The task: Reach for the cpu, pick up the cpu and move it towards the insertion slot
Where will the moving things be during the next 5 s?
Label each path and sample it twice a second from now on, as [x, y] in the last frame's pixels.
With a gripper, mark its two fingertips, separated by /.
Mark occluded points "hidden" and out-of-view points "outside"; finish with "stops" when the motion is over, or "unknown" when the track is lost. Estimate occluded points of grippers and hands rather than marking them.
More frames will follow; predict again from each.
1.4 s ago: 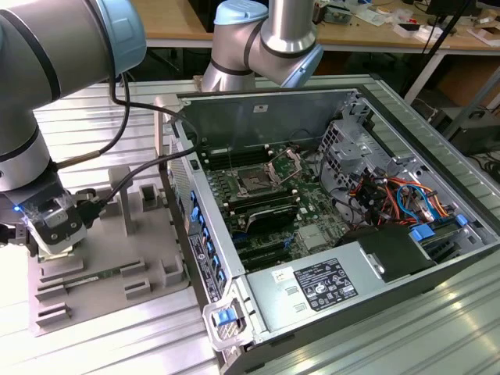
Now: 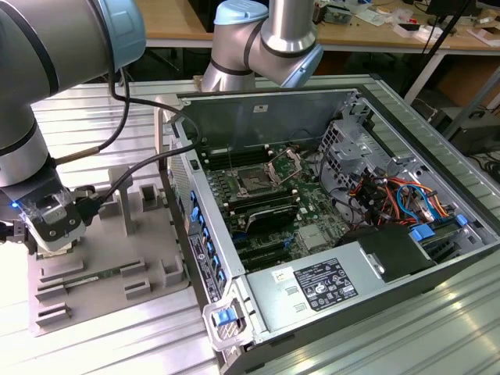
silver square CPU: [53, 244] [55, 251] [59, 266] [60, 263] stops
gripper: [73, 239]/[38, 247] [73, 240]/[39, 248] [74, 242]/[40, 250] [75, 243]/[40, 251] [75, 243]/[41, 251] [75, 252]/[41, 261] [79, 254]/[44, 263] [80, 253]/[46, 262] [82, 252]/[43, 262] [83, 255]/[44, 265] [84, 258]/[45, 268]

